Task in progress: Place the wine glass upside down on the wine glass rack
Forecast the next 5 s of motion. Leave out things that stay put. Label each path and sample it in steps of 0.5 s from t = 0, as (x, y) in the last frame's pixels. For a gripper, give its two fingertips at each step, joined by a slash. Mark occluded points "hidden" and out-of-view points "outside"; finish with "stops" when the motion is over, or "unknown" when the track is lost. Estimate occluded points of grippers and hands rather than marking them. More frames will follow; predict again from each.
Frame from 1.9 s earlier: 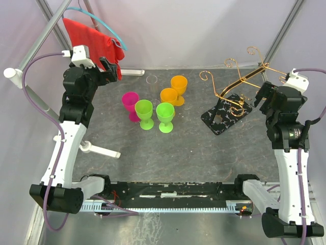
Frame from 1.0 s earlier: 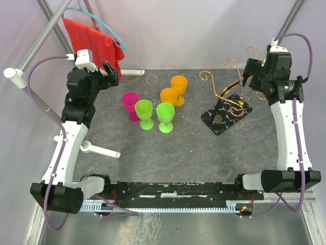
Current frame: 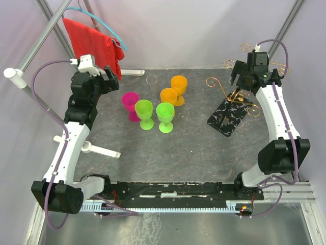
gold wire glass rack with black marble base: (240, 97) (240, 97) (239, 98) (239, 99) (240, 103) (220, 100) (212, 104) (212, 107) stops
robot's left gripper: (98, 79)/(116, 76) (97, 80)/(115, 76) (95, 79)/(113, 76) (94, 80)/(112, 77) (94, 80)/(112, 77) (94, 81)/(112, 77) (93, 82)/(112, 78) (94, 82)/(113, 79) (108, 74)/(125, 74) (135, 73)/(152, 76) (138, 74)/(152, 76)
robot's right gripper: (232, 83)/(250, 88) (228, 85)/(247, 90) (229, 95)/(248, 99) (226, 96)/(244, 99) (220, 97)/(237, 100) (211, 106)/(227, 107) (204, 113)/(219, 113) (208, 108)/(224, 107) (213, 95)/(230, 94) (222, 96)/(241, 95) (223, 104)/(242, 103)

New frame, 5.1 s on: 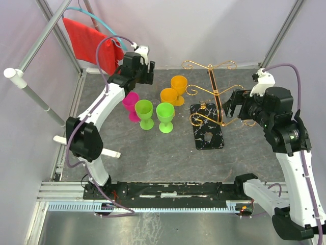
clear wine glass: (153, 90) (151, 89) (148, 86) (142, 66) (145, 71) (155, 66) (155, 66) (153, 67) (154, 63) (157, 63) (199, 52)
robot's left gripper: (139, 75)/(152, 77) (146, 80)/(149, 81) (145, 79)/(145, 79) (130, 57)/(130, 57) (131, 72)/(131, 72) (138, 72)/(138, 72) (138, 73)/(138, 73) (138, 75)/(138, 75) (135, 75)/(136, 75) (120, 83)/(138, 91) (123, 91)/(141, 100)
robot's right gripper: (223, 105)/(242, 104) (225, 109)/(244, 108) (224, 109)/(242, 108) (211, 90)/(224, 91) (196, 68)/(201, 74) (170, 65)/(173, 71) (158, 62)/(161, 67) (152, 57)/(154, 62) (154, 53)/(154, 53) (155, 55)/(156, 55) (198, 35)/(199, 35)

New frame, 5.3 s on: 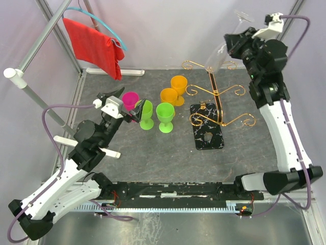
clear wine glass: (227, 45) (269, 55) (267, 70) (262, 84) (245, 83) (229, 81) (225, 80) (225, 77) (227, 77) (228, 79) (228, 80)
robot's left gripper: (126, 87)/(145, 98) (134, 87)/(153, 98) (134, 86)/(152, 96) (131, 86)/(150, 95) (128, 84)/(147, 93) (128, 84)/(147, 93) (130, 85)/(149, 93) (131, 85)/(149, 93) stops
robot's right gripper: (228, 35)/(230, 35) (280, 49)/(282, 49) (275, 75)/(276, 76) (260, 78)/(262, 78) (242, 78)/(243, 77) (225, 79)/(226, 78) (222, 76)/(224, 75) (222, 73)/(224, 72) (228, 72)/(230, 71) (227, 75)/(229, 74) (224, 76)/(225, 76)

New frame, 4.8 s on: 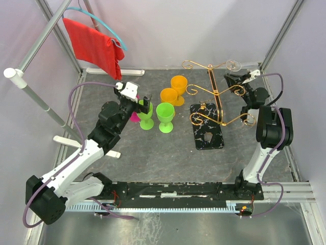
orange plastic wine glass: (179, 89) (179, 89) (179, 89) (179, 89) (179, 89) (179, 89) (178, 89) (175, 87) (166, 77) (148, 64) (145, 74)
robot's left gripper: (132, 86)/(151, 94) (133, 86)/(152, 94) (134, 79)/(153, 86) (132, 75)/(150, 79) (144, 70)/(160, 76) (159, 70)/(173, 77) (164, 75)/(176, 81) (171, 82)/(171, 82) (161, 71)/(161, 71) (139, 56)/(139, 56) (132, 70)/(132, 70)
robot's right gripper: (225, 75)/(226, 75) (225, 78)/(227, 76) (226, 84)/(232, 82) (254, 84)/(265, 84) (268, 73)/(281, 78) (261, 80)/(275, 85) (255, 90)/(268, 94) (254, 91)/(266, 95) (248, 84)/(259, 88) (221, 70)/(230, 74) (183, 65)/(190, 69)

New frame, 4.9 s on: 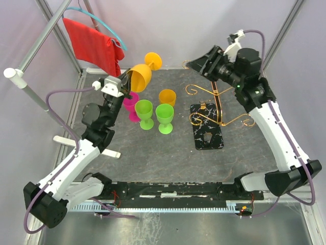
orange plastic wine glass: (144, 73) (147, 79) (146, 79) (145, 79) (144, 79) (143, 79) (144, 80) (147, 82) (175, 68) (232, 65) (264, 86)
robot's left gripper: (131, 68)/(131, 68) (136, 78)/(136, 78) (132, 80)/(132, 80) (134, 81)/(134, 81) (134, 82)/(134, 82) (132, 83)/(132, 83) (133, 83)/(133, 83) (124, 90)/(140, 95) (119, 88)/(139, 95) (127, 78)/(146, 85) (125, 81)/(145, 88)
robot's right gripper: (188, 64)/(195, 68) (162, 63)/(169, 68) (152, 66)/(159, 71) (146, 66)/(152, 71) (144, 67)/(149, 70) (142, 67)/(147, 70) (143, 67)/(144, 68) (147, 68)/(147, 68) (175, 50)/(175, 50) (241, 36)/(241, 36) (275, 75)/(275, 75)

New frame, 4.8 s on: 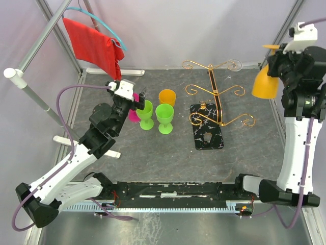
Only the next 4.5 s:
clear wine glass: (229, 79) (229, 79) (229, 79) (229, 80) (230, 80) (230, 81) (231, 82) (233, 81) (235, 82) (236, 83)
orange plastic wine glass: (267, 75) (259, 111) (248, 113) (243, 112) (239, 111) (234, 112) (230, 110) (232, 107) (236, 107) (241, 109)
robot's left gripper: (126, 80)/(145, 87) (126, 83)/(146, 90) (124, 85)/(144, 92) stops
robot's right gripper: (272, 57)/(272, 57) (264, 95)/(264, 95) (254, 99)/(254, 99) (246, 102)/(246, 102) (244, 100)/(244, 100) (234, 102)/(234, 102) (230, 100)/(230, 100) (234, 97)/(234, 97) (239, 95)/(239, 95) (245, 98)/(245, 98)

